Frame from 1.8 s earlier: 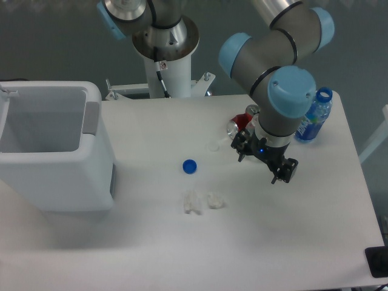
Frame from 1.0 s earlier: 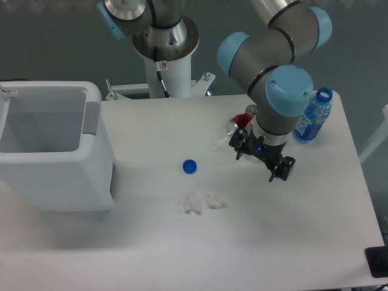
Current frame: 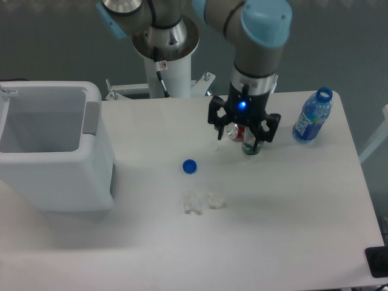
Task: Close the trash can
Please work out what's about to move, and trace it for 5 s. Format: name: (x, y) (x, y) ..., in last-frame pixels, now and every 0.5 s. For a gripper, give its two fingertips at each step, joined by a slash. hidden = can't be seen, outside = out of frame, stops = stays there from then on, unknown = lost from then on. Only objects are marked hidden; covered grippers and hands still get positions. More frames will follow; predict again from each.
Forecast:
gripper: (252, 149)/(222, 139) (215, 133)/(205, 130) (169, 118)/(169, 118) (103, 95)/(103, 95) (44, 77)/(44, 77) outside outside outside outside outside outside

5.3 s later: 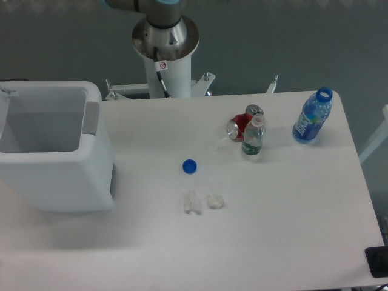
white trash can lid: (2, 110) (2, 106) (2, 102) (2, 91) (4, 88) (9, 94) (18, 102) (23, 107) (26, 110) (29, 112) (32, 115)
gripper: outside outside outside outside outside (9, 66)/(9, 66) (30, 77)/(30, 77) (39, 84)/(39, 84) (48, 88)/(48, 88) (51, 95)/(51, 95) (53, 102)/(53, 102)

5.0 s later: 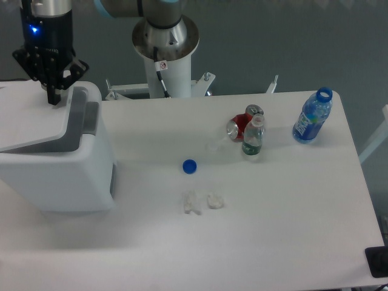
white trash can lid: (32, 115) (35, 116) (37, 117) (38, 117) (39, 118) stops
gripper: (53, 102)/(53, 102) (64, 109)/(64, 109) (68, 113)/(68, 113) (69, 116)/(69, 116) (71, 118)/(71, 118) (72, 119)/(72, 119) (73, 120)/(73, 120) (76, 120)/(76, 120) (107, 121)/(87, 117) (190, 123)/(145, 121) (254, 152)/(215, 151)

